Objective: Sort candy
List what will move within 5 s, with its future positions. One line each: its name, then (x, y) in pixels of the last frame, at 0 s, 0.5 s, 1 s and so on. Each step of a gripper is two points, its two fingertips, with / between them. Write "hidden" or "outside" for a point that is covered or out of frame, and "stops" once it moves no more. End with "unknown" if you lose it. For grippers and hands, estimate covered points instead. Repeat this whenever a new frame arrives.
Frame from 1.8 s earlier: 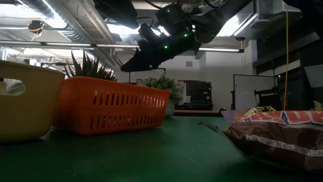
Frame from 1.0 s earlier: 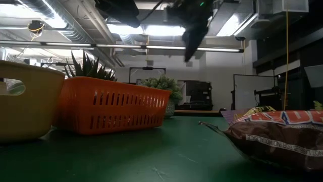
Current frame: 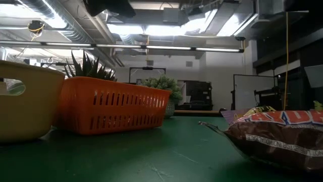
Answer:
white PayDay candy bag: hidden hidden hidden hidden hidden hidden hidden (135, 37) (122, 33) (119, 85) (119, 85)
robot's left gripper: (132, 17)/(131, 1) outside outside (160, 2)/outside (162, 6)/outside (163, 8)/outside (163, 7)/outside (150, 6)/outside (98, 24)/(92, 17) (85, 16)/(76, 7) (88, 14)/(79, 4)
robot's right gripper: outside outside outside outside outside outside (235, 44)/(229, 41) (166, 52)/(161, 50) (130, 39)/(127, 39) (132, 38)/(125, 39) (252, 40)/(232, 51)

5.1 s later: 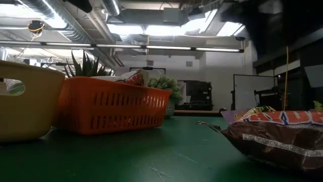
teal candy bag: hidden hidden hidden hidden hidden (303, 73) (242, 32) hidden hidden hidden hidden
robot's left gripper: (89, 12)/(81, 2) (96, 15)/(90, 5) (100, 18)/(95, 8) (100, 18)/(95, 8) (100, 18)/(95, 9) (115, 17)/(113, 10) outside outside outside outside outside
robot's right gripper: (277, 42)/(253, 50) outside outside outside outside outside (232, 28)/(232, 29) outside outside outside outside

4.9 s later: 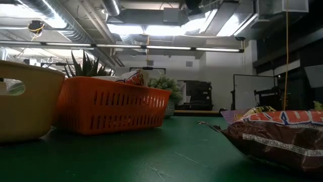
yellow and purple candy bag: (252, 118) (252, 118) (252, 118) (252, 118) (252, 118) (252, 118) (252, 118) (256, 117) (222, 81) (155, 32) (130, 52)
robot's left gripper: outside outside outside outside (5, 11)/outside (19, 15)/outside (23, 13)/outside (33, 17)/(19, 0) (34, 17)/(20, 1) (36, 18)/(23, 2) (41, 19)/(29, 5)
robot's right gripper: outside outside outside (208, 6)/(193, 30) (212, 10)/(197, 33) (249, 47)/(222, 67) (272, 86)/(236, 100) (270, 127)/(246, 130) (245, 95)/(243, 96) (167, 29)/(167, 29) (134, 43)/(135, 43)

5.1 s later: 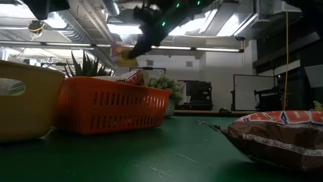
yellow and purple candy bag: (125, 56) (119, 69) hidden hidden hidden hidden hidden hidden hidden hidden hidden
robot's left gripper: (41, 19)/(29, 5) (41, 19)/(29, 5) (42, 19)/(30, 5) (48, 20)/(37, 6) outside outside outside outside outside outside outside
robot's right gripper: (131, 49)/(131, 49) (126, 66)/(126, 66) (125, 66)/(127, 66) (130, 52)/(131, 52) outside outside outside outside outside outside outside/(322, 106)

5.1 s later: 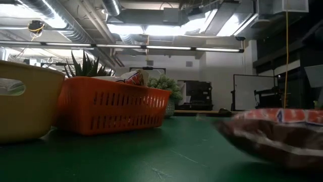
brown PayDay candy bag: (283, 138) (273, 134) (261, 67) (234, 10) (186, 3) (172, 1) hidden hidden hidden (150, 1) (135, 11)
robot's left gripper: outside outside outside outside outside outside outside outside outside outside (119, 3)/(119, 3)
robot's right gripper: outside/(317, 115) outside/(320, 127) outside (259, 4)/(258, 4) (206, 4)/(206, 4) outside outside outside outside outside outside

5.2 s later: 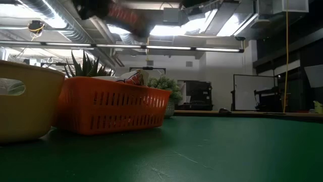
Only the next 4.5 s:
brown PayDay candy bag: (124, 18) (115, 43) hidden hidden hidden hidden hidden hidden hidden hidden
robot's left gripper: (107, 12)/(107, 12) (97, 41)/(96, 38) (108, 45)/(106, 36) outside outside outside (85, 24)/(85, 24) (89, 49)/(89, 49) (87, 58)/(87, 58) (88, 62)/(88, 62)
robot's right gripper: outside (185, 0)/outside (186, 1)/outside outside outside outside (261, 40)/(261, 40) (257, 43)/(257, 44) (257, 64)/(257, 64) (257, 65)/(257, 66)

